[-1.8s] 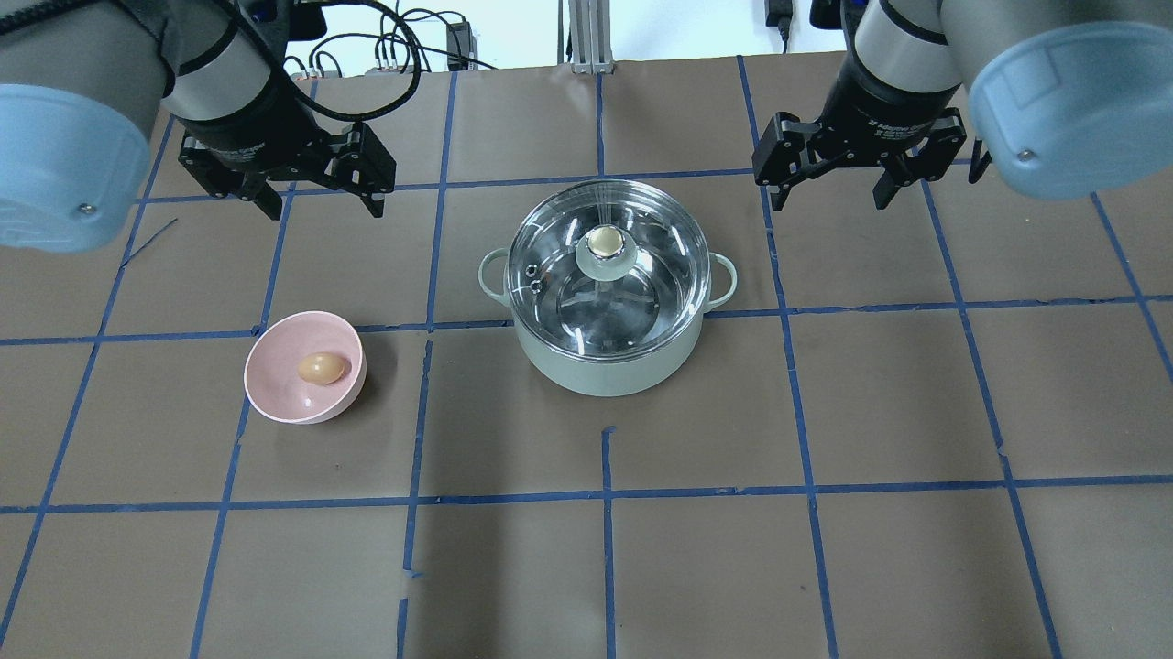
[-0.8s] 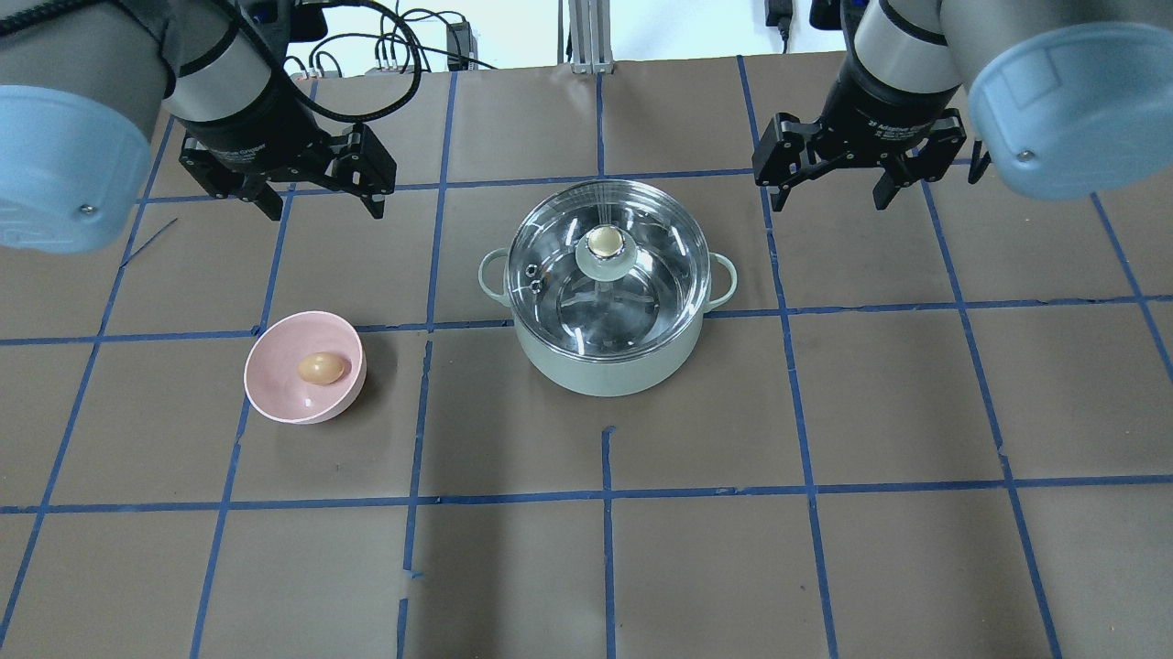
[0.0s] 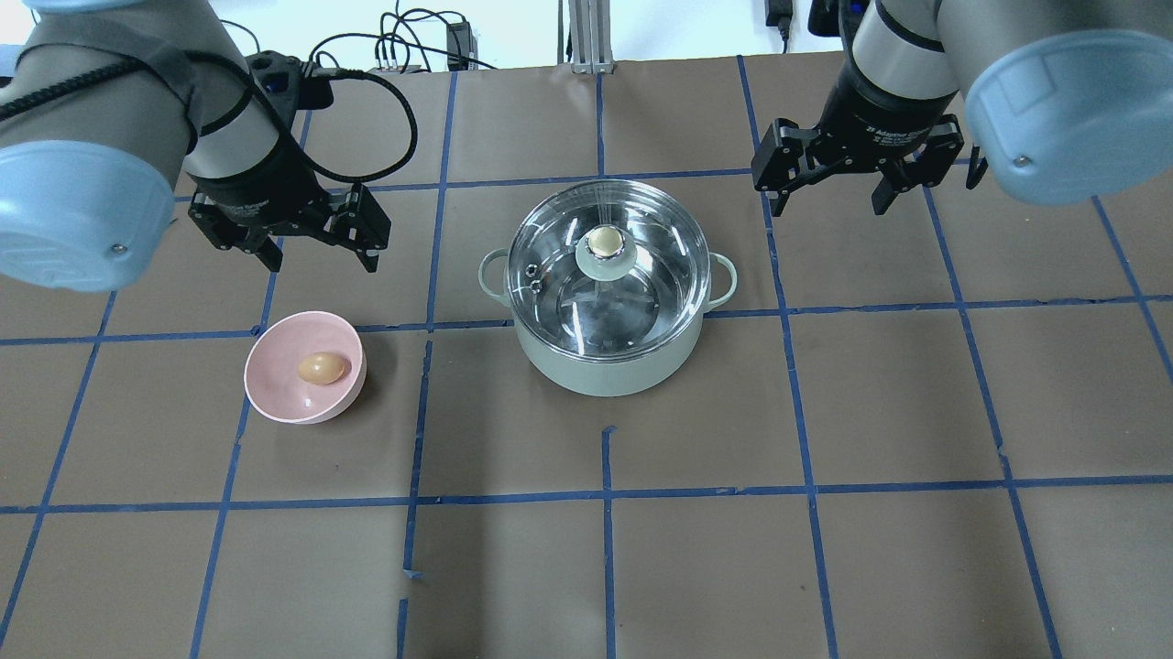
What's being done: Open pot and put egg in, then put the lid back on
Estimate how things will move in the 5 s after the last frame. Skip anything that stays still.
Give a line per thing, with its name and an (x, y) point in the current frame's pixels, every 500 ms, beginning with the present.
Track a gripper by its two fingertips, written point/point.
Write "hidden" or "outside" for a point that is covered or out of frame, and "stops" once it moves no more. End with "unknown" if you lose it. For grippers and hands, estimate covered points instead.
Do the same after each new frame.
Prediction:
robot's left gripper: (283, 267)/(370, 266) (277, 336)/(353, 334) (277, 363)/(339, 386) (277, 351)/(331, 384) (278, 343)/(333, 370) (287, 334)/(342, 359) (298, 335)/(353, 359) (298, 336)/(353, 361) (293, 350)/(347, 373) (297, 357)/(347, 377) (304, 360)/(342, 375)

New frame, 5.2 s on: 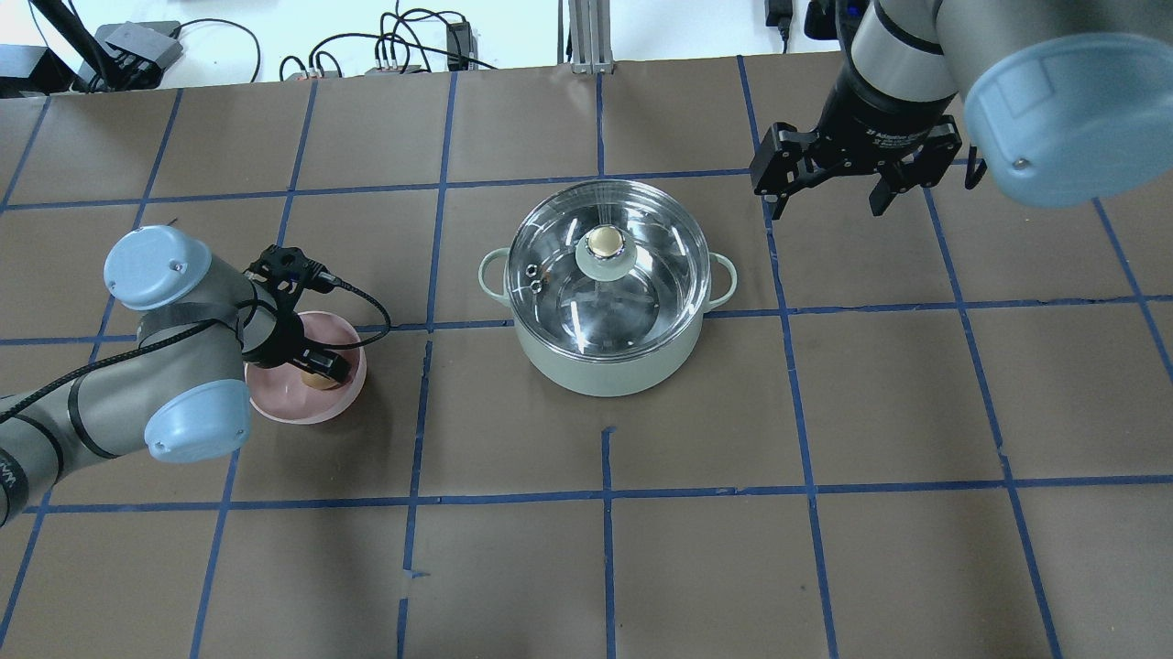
brown egg: (323, 373) (322, 372) (321, 371) (320, 368) (312, 358) (310, 334) (331, 277) (343, 248) stops
robot's left gripper: (303, 358)/(343, 375) (307, 362)/(344, 378) (311, 364)/(340, 376) (308, 358)/(337, 370) (304, 346)/(333, 358) (296, 319)/(329, 329) (316, 244)/(359, 252) (331, 241)/(377, 247) stops
robot's right gripper: (778, 211)/(871, 207) (780, 216)/(874, 211) (781, 223)/(875, 216) (782, 223)/(875, 217) (782, 223)/(875, 217) (781, 223)/(875, 216) (781, 223)/(875, 216) (785, 222)/(878, 215) (771, 212)/(865, 209) (598, 222)/(684, 226) (558, 238)/(638, 239)

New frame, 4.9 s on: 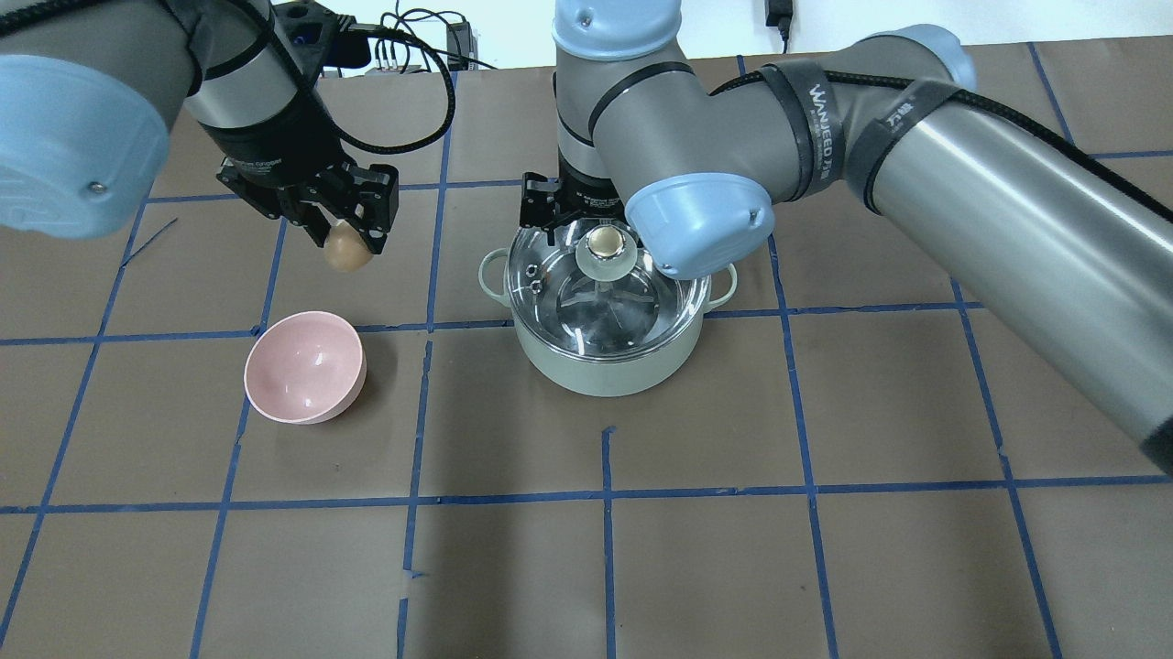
brown egg: (346, 247) (345, 247) (345, 247) (345, 247) (417, 240) (498, 232) (548, 243) (581, 266) (607, 287) stops
glass pot lid with knob: (607, 269) (607, 269) (607, 269) (607, 266) (711, 238) (826, 207) (874, 202) (886, 213) (896, 221) (864, 214) (693, 241)
robot's left gripper: (331, 240)/(378, 245) (329, 240)/(376, 246) (330, 240)/(377, 246) (329, 239)/(376, 245) (335, 235)/(381, 240) (448, 217)/(491, 221) (570, 242)/(607, 249) (588, 249)/(627, 258) (572, 240)/(642, 257) (504, 227)/(582, 242) (326, 207)/(418, 213)
robot's right gripper: (558, 236)/(638, 238) (561, 243)/(638, 241) (568, 248)/(637, 246) (587, 248)/(627, 247) (652, 200)/(695, 201) (803, 171)/(850, 171) (884, 174)/(934, 172) (887, 190)/(936, 187) (884, 194)/(933, 191) (816, 191)/(865, 191) (664, 218)/(708, 221)

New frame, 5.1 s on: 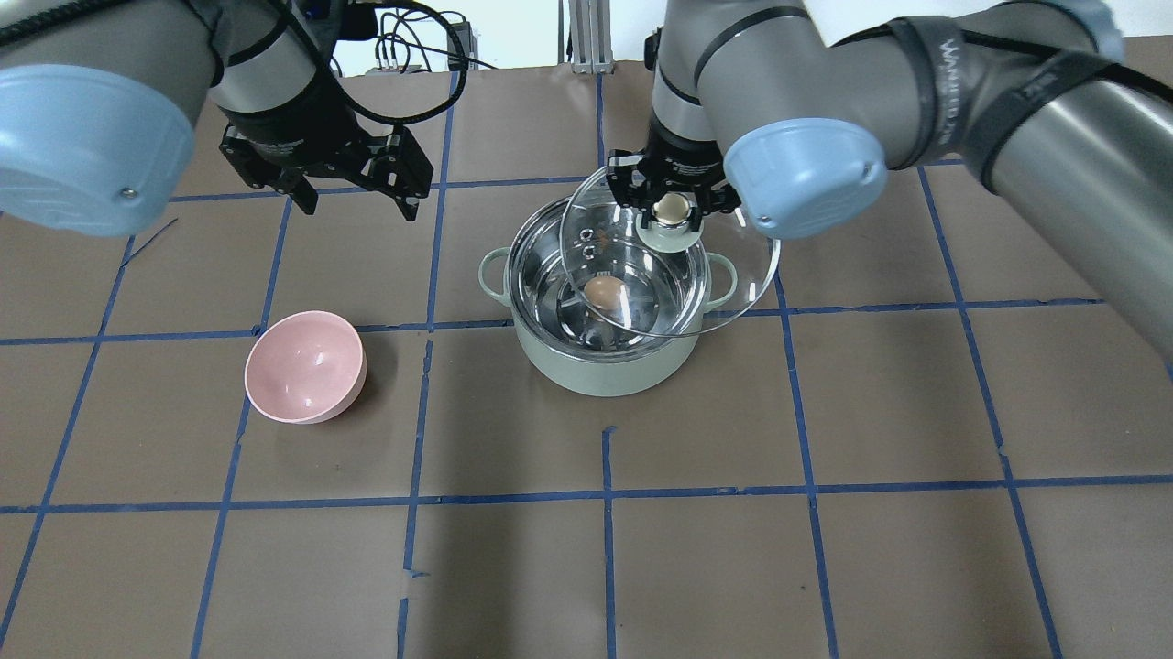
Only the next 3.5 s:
glass pot lid with knob: (669, 245) (595, 257) (595, 257) (607, 256) (608, 265) stops
robot's left gripper: (317, 207)/(409, 212) (297, 202)/(391, 207) stops
robot's right gripper: (648, 219)/(692, 222) (570, 233)/(611, 236) (572, 235)/(613, 236) (586, 230)/(627, 230) (587, 243)/(628, 244) (577, 238)/(636, 240) (649, 185)/(731, 184) (769, 169)/(863, 170)

